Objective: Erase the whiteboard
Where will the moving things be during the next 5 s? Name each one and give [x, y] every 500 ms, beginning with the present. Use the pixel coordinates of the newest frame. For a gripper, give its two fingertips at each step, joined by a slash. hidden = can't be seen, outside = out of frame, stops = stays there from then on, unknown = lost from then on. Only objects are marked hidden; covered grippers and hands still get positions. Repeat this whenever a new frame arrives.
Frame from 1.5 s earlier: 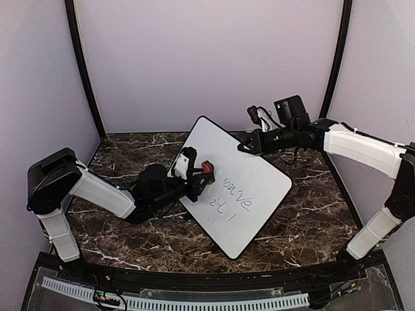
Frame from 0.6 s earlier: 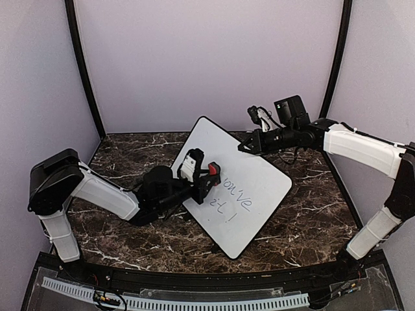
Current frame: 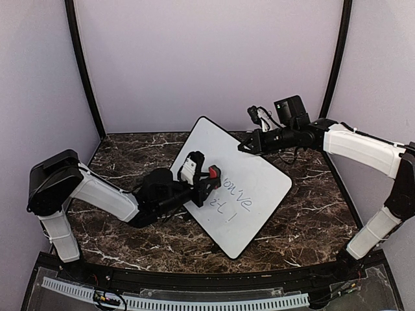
red and black eraser: [214, 177] [219, 175] [224, 173] [227, 173] [223, 183] [226, 181] [223, 186] [229, 180] [226, 187] [233, 180] [226, 189]
robot's left gripper: [215, 177]/[219, 180] [224, 170]/[228, 174] [219, 181]/[223, 185] [226, 171]/[231, 174] [222, 182]/[226, 186] [229, 173]/[234, 177] [221, 185]/[226, 189] [229, 177]/[233, 181] [224, 188]/[228, 192] [232, 177]/[237, 181] [223, 189]/[228, 193]

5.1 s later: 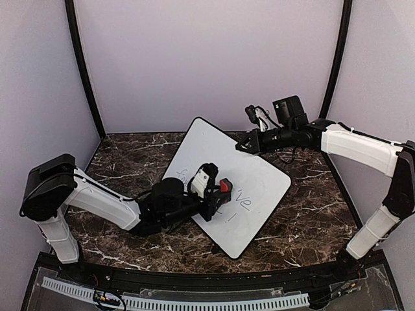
red and black eraser: [225, 190] [230, 189] [235, 188] [237, 181] [234, 186] [240, 188] [240, 190] [241, 188] [246, 187] [244, 194] [244, 193]
robot's left gripper: [224, 189]/[228, 193] [236, 173]/[241, 178] [230, 191]/[235, 196] [238, 171]/[243, 175] [230, 193]/[234, 197] [242, 183]/[247, 188] [234, 191]/[239, 196] [242, 187]/[247, 191] [241, 187]/[246, 191] [241, 192]/[247, 197] [246, 181]/[251, 185]

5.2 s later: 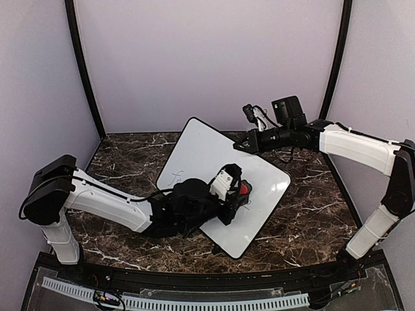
red and black eraser: [244, 192] [248, 190] [246, 199] [245, 204] [247, 198] [253, 192] [254, 191] [249, 204] [267, 195] [262, 213] [270, 186]
robot's left gripper: [240, 190]/[246, 195] [245, 186]/[251, 191] [243, 199]/[248, 203] [246, 195]/[251, 200] [245, 189]/[250, 194] [246, 195]/[251, 199] [252, 182]/[258, 186] [244, 201]/[250, 207] [263, 190]/[269, 196] [257, 211]/[262, 216] [265, 182]/[271, 187]

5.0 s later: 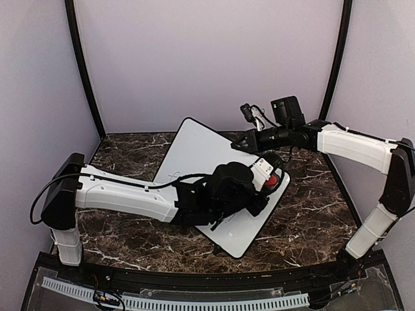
red and black eraser: [271, 184] [273, 184] [276, 183] [274, 192] [281, 184] [263, 196] [225, 190] [173, 160] [164, 157] [168, 160] [167, 170]
robot's left gripper: [265, 180]/[271, 185] [266, 180]/[272, 185] [270, 181]/[276, 186] [267, 193]/[272, 198] [276, 177]/[282, 181] [259, 195]/[265, 200] [221, 188]/[226, 192] [168, 160]/[174, 162] [162, 158]/[167, 159] [168, 159]/[173, 161] [167, 171]/[172, 172]

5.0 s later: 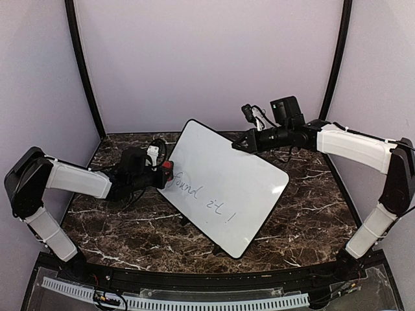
red and black eraser: [167, 171] [169, 168] [166, 177] [160, 182] [155, 181] [156, 181] [165, 180] [176, 163] [175, 172] [176, 167] [172, 173]
robot's left gripper: [167, 170]/[172, 171] [171, 164]/[176, 165] [167, 177]/[171, 178] [159, 183]/[163, 183] [152, 180]/[157, 180] [156, 182]/[161, 182] [166, 180]/[170, 181] [178, 162]/[182, 163] [175, 176]/[179, 177] [179, 161]/[183, 162] [172, 175]/[177, 176]

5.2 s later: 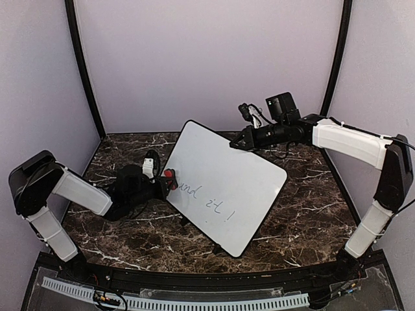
red and black eraser: [170, 179] [172, 185] [173, 191] [176, 182] [179, 171] [171, 183] [164, 185] [171, 185] [180, 180] [182, 175] [178, 186]
robot's left gripper: [171, 180]/[175, 180] [173, 187]/[177, 188] [173, 192]/[178, 193] [175, 186]/[180, 187] [181, 167]/[186, 167] [171, 187]/[176, 187] [161, 185]/[166, 184] [176, 187]/[181, 187] [181, 178]/[186, 180] [181, 176]/[186, 177] [180, 185]/[184, 187]

